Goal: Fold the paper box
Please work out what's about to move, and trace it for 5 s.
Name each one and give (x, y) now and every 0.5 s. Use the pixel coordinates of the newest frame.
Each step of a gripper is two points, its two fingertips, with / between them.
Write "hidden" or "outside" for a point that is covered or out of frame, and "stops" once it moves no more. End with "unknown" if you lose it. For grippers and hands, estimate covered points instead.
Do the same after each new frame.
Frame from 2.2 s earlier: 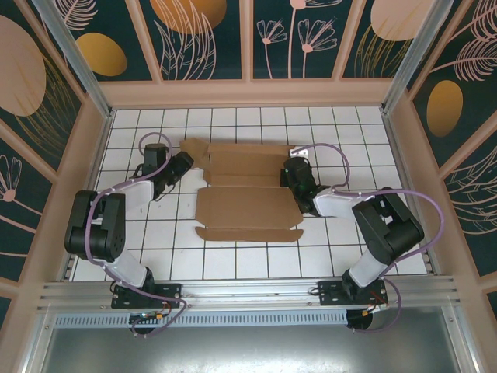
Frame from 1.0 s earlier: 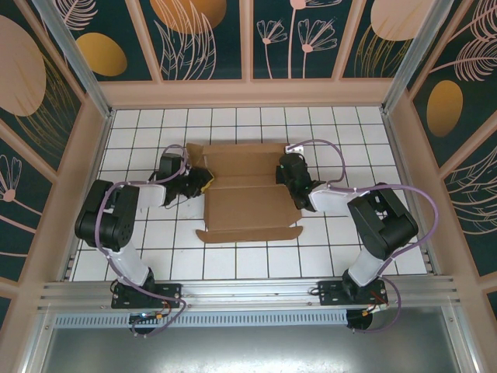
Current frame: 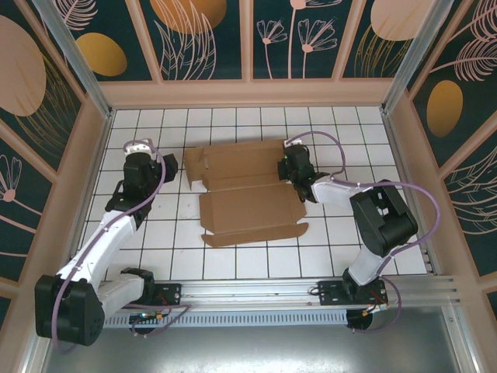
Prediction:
brown cardboard box: (247, 192) (248, 192) (247, 187) (250, 187) (248, 185) (247, 183) (246, 181) (248, 182) (250, 181) (248, 178) (246, 178)
robot's left gripper: (154, 161)/(170, 157) (172, 171)/(188, 169) (193, 170)/(194, 170) (205, 170)/(214, 171) (201, 161)/(216, 162) (184, 129)/(204, 130) (150, 156)/(164, 150) (182, 160)/(194, 156) (192, 153)/(204, 151) (196, 145)/(209, 143) (200, 145)/(209, 144)
robot's right gripper: (288, 161)/(289, 161) (287, 161)/(288, 160) (286, 159)/(287, 159) (285, 159)/(286, 159) (285, 156)/(286, 156) (285, 152)/(286, 152) (285, 151)/(286, 151) (284, 151)/(285, 151) stops

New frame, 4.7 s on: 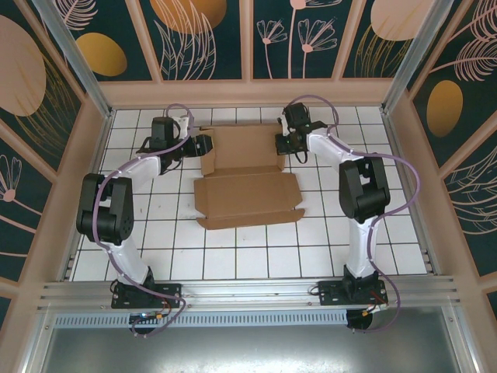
brown cardboard box: (247, 177) (246, 179) (243, 184) (239, 186) (243, 190) (241, 190) (236, 190) (232, 190) (240, 183) (244, 180) (247, 184)
robot's left gripper: (198, 143)/(211, 142) (201, 147)/(206, 147) (202, 151)/(203, 151) (199, 150)/(200, 150) (198, 154)/(203, 154) (202, 157)/(211, 157) (198, 157)/(207, 157) (202, 154)/(203, 154) (193, 153)/(207, 153) (192, 153)/(211, 153) (187, 135)/(207, 136)
robot's right gripper: (281, 148)/(282, 148) (281, 149)/(282, 149) (282, 156)/(284, 156) (282, 159)/(283, 159) (284, 161)/(286, 161) (289, 162)/(290, 162) (285, 163)/(287, 163) (280, 167)/(281, 167) (288, 157)/(289, 157) (289, 148)/(290, 148) (291, 156)/(292, 156)

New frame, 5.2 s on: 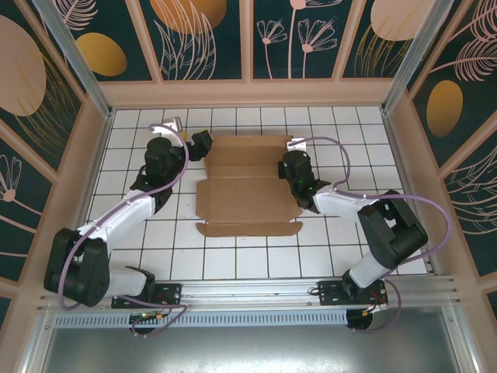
brown cardboard box: (248, 186) (248, 190) (248, 192) (248, 192) (249, 191) (247, 186) (245, 180) (243, 175) (240, 176) (237, 177) (234, 177)
robot's left gripper: (187, 133)/(206, 131) (196, 152)/(206, 148) (197, 154)/(206, 150) (199, 153)/(209, 148) (198, 153)/(212, 147) (183, 138)/(200, 134) (179, 150)/(196, 146) (171, 113)/(190, 109) (179, 119)/(197, 115) (183, 126)/(200, 122) (181, 129)/(199, 125)
robot's right gripper: (290, 156)/(291, 156) (288, 160)/(289, 160) (276, 157)/(291, 155) (285, 145)/(294, 144) (286, 152)/(295, 153) (285, 142)/(289, 142) (283, 136)/(284, 136) (293, 140)/(296, 141) (276, 179)/(287, 181) (260, 154)/(275, 147) (239, 154)/(245, 137)

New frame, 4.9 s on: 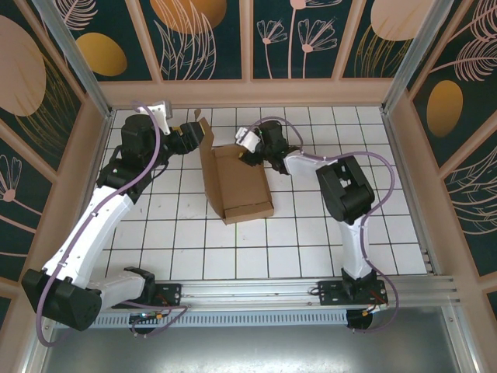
brown cardboard box: (235, 178) (229, 173) (224, 169) (222, 175) (223, 177) (225, 172) (231, 172) (235, 176) (235, 180) (233, 181) (228, 181)
robot's left gripper: (181, 129)/(199, 125) (187, 130)/(204, 127) (189, 127)/(206, 124) (193, 134)/(208, 130) (192, 136)/(207, 133) (191, 138)/(206, 135) (186, 150)/(202, 145) (181, 210)/(193, 205) (192, 208)/(201, 204) (197, 211)/(202, 209) (191, 207)/(192, 207)
robot's right gripper: (242, 153)/(251, 137) (236, 152)/(239, 143) (257, 157)/(257, 155) (268, 187)/(274, 181) (263, 180)/(269, 176) (267, 179)/(268, 178) (277, 185)/(278, 185) (281, 195)/(283, 195) (279, 195)/(280, 194) (277, 195)/(279, 195) (273, 197)/(274, 197)

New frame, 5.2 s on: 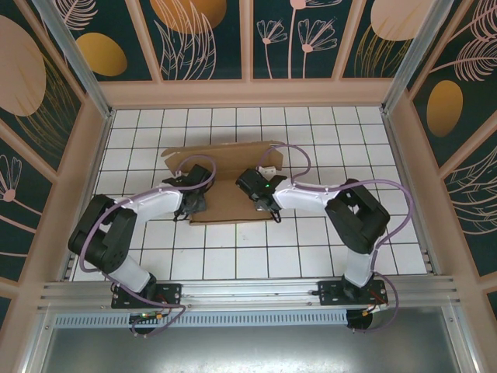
brown cardboard box: (227, 181) (228, 180) (230, 180) (231, 179) (235, 177) (236, 179) (236, 180) (236, 180) (236, 180) (236, 179) (235, 175)
robot's left gripper: (189, 205)/(191, 205) (186, 205)/(200, 202) (189, 196)/(198, 194) (193, 196)/(193, 196) (188, 198)/(201, 197) (174, 178)/(196, 175) (162, 153)/(181, 156) (157, 143)/(175, 150) (168, 142)/(181, 152) (179, 146)/(187, 154) (190, 152)/(191, 152)
robot's right gripper: (271, 197)/(273, 197) (276, 199)/(278, 199) (276, 199)/(278, 199) (275, 199)/(276, 199) (275, 202)/(289, 201) (274, 179)/(290, 177) (301, 160)/(317, 151) (289, 165)/(298, 153) (283, 164)/(290, 153) (280, 159)/(283, 153) (282, 157)/(282, 156)

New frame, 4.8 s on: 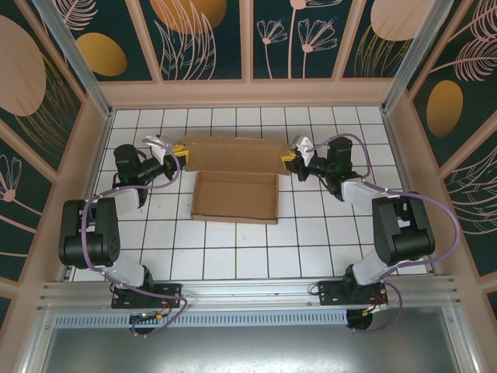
brown cardboard box: (235, 178) (235, 171) (236, 164) (238, 166) (242, 175) (245, 181) (244, 182) (243, 187) (242, 196) stops
robot's left gripper: (186, 149)/(189, 152) (191, 150)/(191, 150) (190, 145)/(191, 145) (194, 146)/(198, 145) (198, 157)/(199, 157) (200, 163)/(201, 163) (202, 163)/(204, 162) (201, 168)/(204, 168) (199, 182)/(202, 182) (199, 183)/(202, 183) (198, 190)/(201, 189)
robot's right gripper: (282, 158)/(282, 157) (282, 152)/(282, 151) (278, 138)/(279, 138) (276, 139)/(277, 139) (283, 151)/(284, 151) (286, 157)/(286, 157) (286, 159)/(287, 159) (286, 163)/(287, 163) (285, 174)/(286, 174) (283, 178)/(284, 178) (280, 192)/(281, 192)

